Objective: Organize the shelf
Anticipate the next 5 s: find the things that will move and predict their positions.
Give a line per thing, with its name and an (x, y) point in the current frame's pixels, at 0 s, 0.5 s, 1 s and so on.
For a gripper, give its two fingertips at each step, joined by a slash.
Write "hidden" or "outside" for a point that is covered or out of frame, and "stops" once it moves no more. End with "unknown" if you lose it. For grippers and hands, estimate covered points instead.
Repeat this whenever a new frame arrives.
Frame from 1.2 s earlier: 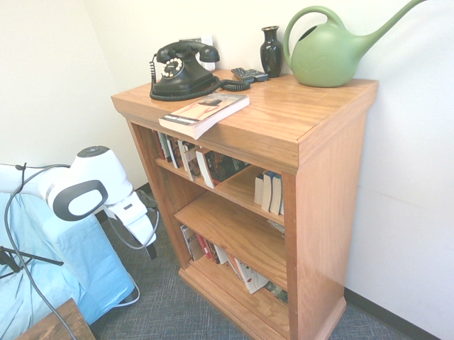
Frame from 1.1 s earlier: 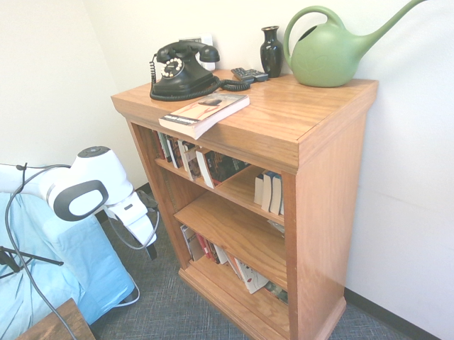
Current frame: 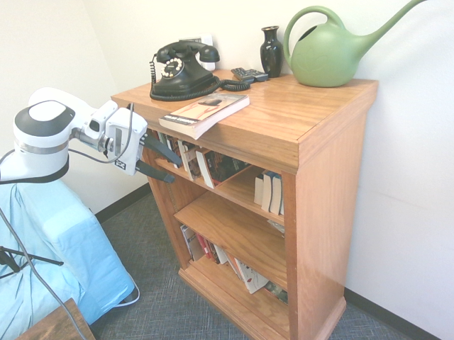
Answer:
paperback book with bowler hat cover: (204, 113) (204, 113) (205, 113) (206, 113) (205, 113) (205, 111) (187, 120) (159, 146) (162, 176) (183, 198) (193, 191)
gripper: (177, 154)/(172, 173) (178, 114)/(178, 142) (195, 109)/(196, 137) (196, 98)/(197, 127) (197, 106)/(197, 123) (195, 111)/(195, 116) (182, 118)/(181, 121) (141, 151)/(141, 152) (150, 187)/(149, 188) (173, 203)/(172, 203) (183, 195)/(181, 195)

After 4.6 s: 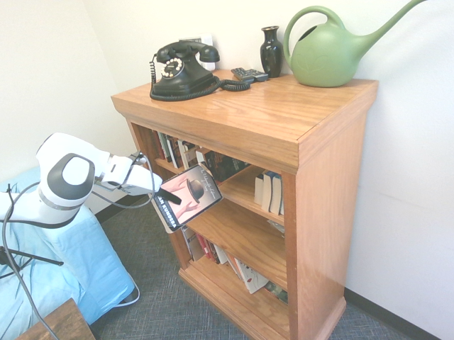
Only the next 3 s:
paperback book with bowler hat cover: (187, 197) (194, 190) (204, 181) (211, 178) (217, 174) stops
gripper: (176, 201)/(175, 201) (185, 194)/(183, 193) (197, 186)/(196, 186) (205, 180)/(204, 180) (209, 176)/(208, 176) (209, 176)/(208, 176) (205, 174)/(198, 175)

